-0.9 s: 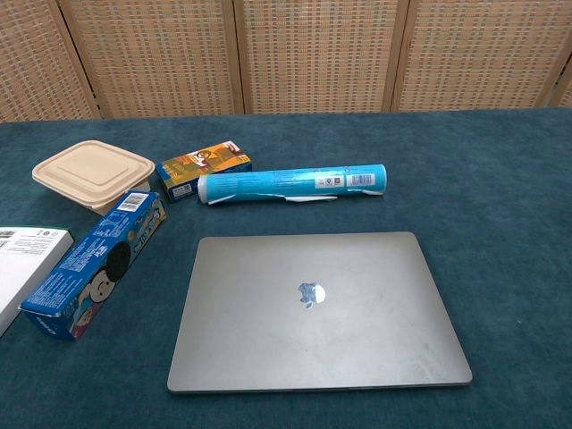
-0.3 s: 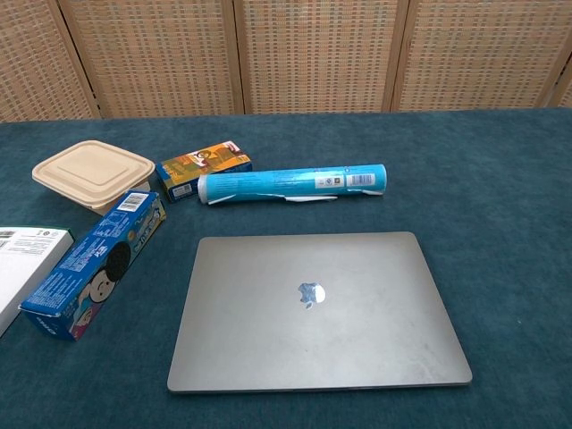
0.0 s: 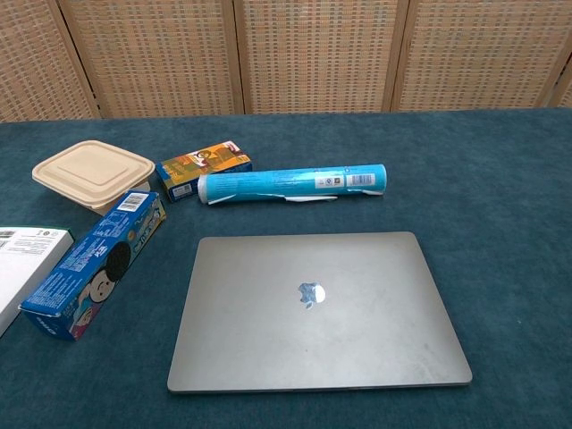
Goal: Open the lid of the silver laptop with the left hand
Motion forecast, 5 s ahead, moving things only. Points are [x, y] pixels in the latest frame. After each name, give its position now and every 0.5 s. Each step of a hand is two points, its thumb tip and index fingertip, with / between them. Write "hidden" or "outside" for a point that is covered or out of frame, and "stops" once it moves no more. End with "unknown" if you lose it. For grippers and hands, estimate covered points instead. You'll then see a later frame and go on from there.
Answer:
silver laptop: [315, 310] [315, 310] [315, 310] [315, 310] [315, 310] [315, 310] [315, 310] [317, 307] [321, 298] [324, 285] [324, 272]
left robot hand: outside [0, 255]/[32, 130] [108, 305]/[181, 177] [216, 349]/[302, 228] [283, 386]/[371, 271] [312, 399]/[400, 290] [323, 402]/[409, 295] [333, 394]/[412, 294] [344, 366]/[415, 287] [343, 318]/[419, 242] [341, 263]/[415, 182]

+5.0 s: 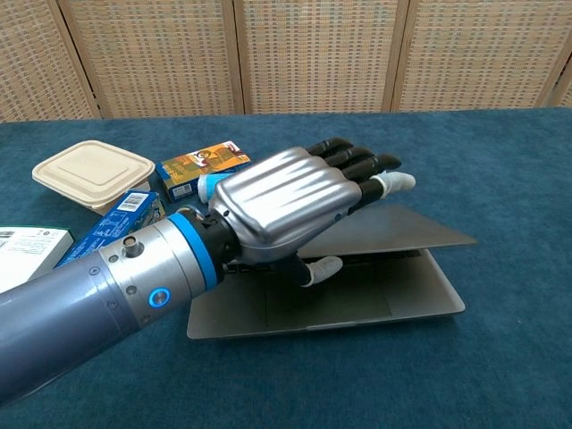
silver laptop: [324, 272] [322, 267] [321, 266] [319, 264] [316, 260] [312, 248] [310, 223] [308, 204] [307, 198] stops
left robot hand: [341, 263]/[415, 182] [336, 232]/[406, 148] [333, 222]/[400, 137] [324, 213]/[391, 129] [317, 207]/[380, 122] [301, 185]/[358, 105] [280, 146]/[329, 68] [251, 116]/[292, 43] [216, 105]/[250, 38] [222, 122]/[256, 45] [97, 131]/[133, 34]
right robot hand: outside [570, 286]/[564, 198] [539, 323]/[471, 248] [484, 349]/[425, 276] [472, 378]/[408, 310] [467, 387]/[404, 316] [468, 388]/[405, 316] [469, 388]/[406, 316] [472, 388]/[408, 317] [459, 349]/[399, 277] [530, 254]/[477, 183]

